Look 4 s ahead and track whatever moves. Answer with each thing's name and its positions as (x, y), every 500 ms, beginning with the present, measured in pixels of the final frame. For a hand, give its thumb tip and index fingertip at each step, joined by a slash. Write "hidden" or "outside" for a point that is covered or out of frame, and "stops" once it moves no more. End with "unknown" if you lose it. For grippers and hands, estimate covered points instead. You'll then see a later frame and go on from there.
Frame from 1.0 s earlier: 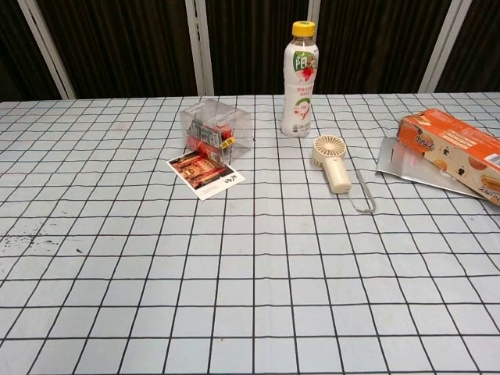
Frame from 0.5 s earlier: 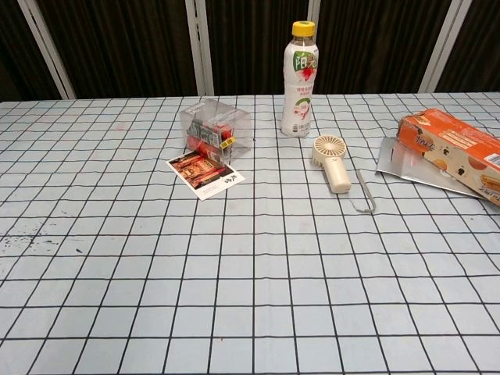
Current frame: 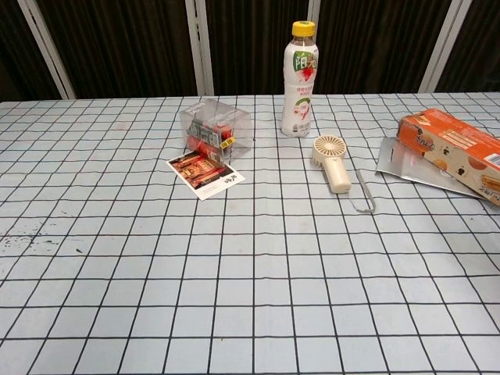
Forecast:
right robot hand: outside (374, 158)/(343, 124) (353, 180)/(329, 151) (352, 180)/(330, 152) (355, 184)/(333, 156) (356, 189)/(333, 159) (357, 193)/(333, 160) (358, 139)/(334, 107) outside

